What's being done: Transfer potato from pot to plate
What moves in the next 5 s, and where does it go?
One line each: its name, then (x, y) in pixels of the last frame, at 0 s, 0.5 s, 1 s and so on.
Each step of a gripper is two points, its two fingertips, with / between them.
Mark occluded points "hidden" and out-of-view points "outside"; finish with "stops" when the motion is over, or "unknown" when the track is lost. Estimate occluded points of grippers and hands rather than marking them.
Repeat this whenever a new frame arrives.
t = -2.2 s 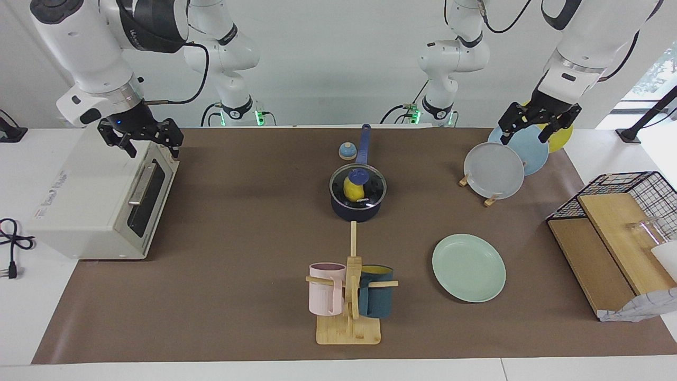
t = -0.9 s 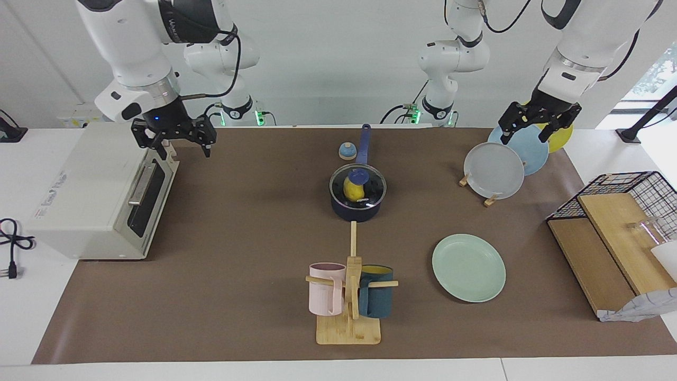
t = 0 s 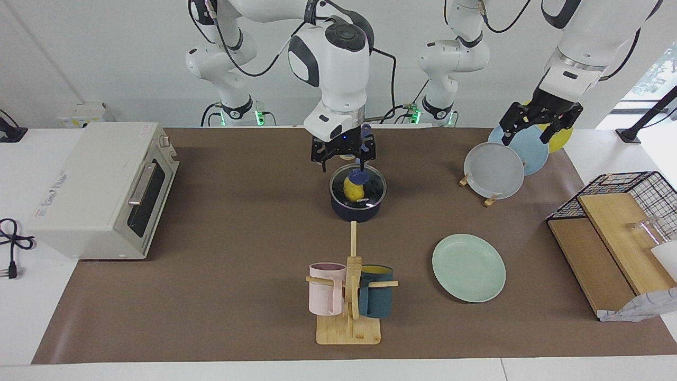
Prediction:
glass lid with blue knob: (358, 185) (358, 185) (358, 185) (358, 185) (358, 185) (358, 185) (358, 185) (358, 185) (340, 194) (299, 207) (253, 218)
robot's left gripper: (508, 143)/(543, 140) (512, 145)/(534, 144) (524, 147)/(524, 147) (513, 147)/(539, 145) (510, 145)/(545, 142) (508, 145)/(543, 142) (507, 145)/(542, 142) (515, 148)/(529, 147) (516, 148)/(526, 148) (462, 148)/(495, 146) (358, 171)/(387, 167)
robot's right gripper: (325, 170)/(360, 169) (338, 168)/(368, 167) (341, 171)/(371, 168) (348, 176)/(377, 173) (346, 180)/(375, 177) (344, 182)/(373, 178) (343, 184)/(371, 180) (348, 186)/(368, 183) (338, 188)/(359, 186) (283, 207)/(306, 203) (237, 218)/(259, 214)

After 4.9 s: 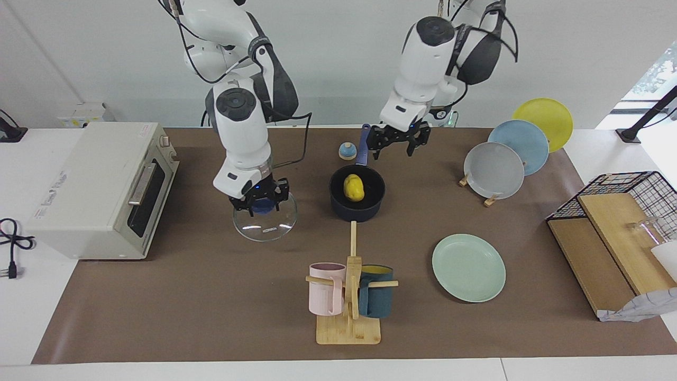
glass lid with blue knob: (264, 216) (231, 222) (226, 220) stops
yellow potato: (354, 188) (354, 188) (354, 188) (354, 188) (356, 188) (388, 191) (464, 208) (478, 252) (470, 258) stops
robot's left gripper: (377, 158)/(408, 155) (351, 192)/(379, 188) (346, 189)/(373, 185) (340, 188)/(366, 185) (345, 192)/(362, 189) (363, 185)/(381, 181) (467, 211)/(487, 208) (467, 256)/(485, 253) (460, 259)/(478, 257) (468, 256)/(498, 254) (510, 186)/(543, 183)
robot's right gripper: (253, 214)/(276, 209) (217, 222)/(239, 218) (213, 218)/(233, 215) (207, 218)/(232, 214) (189, 201)/(224, 195) (153, 159)/(191, 157) (146, 155)/(185, 154) (144, 154)/(183, 153) (144, 154)/(183, 154) stops

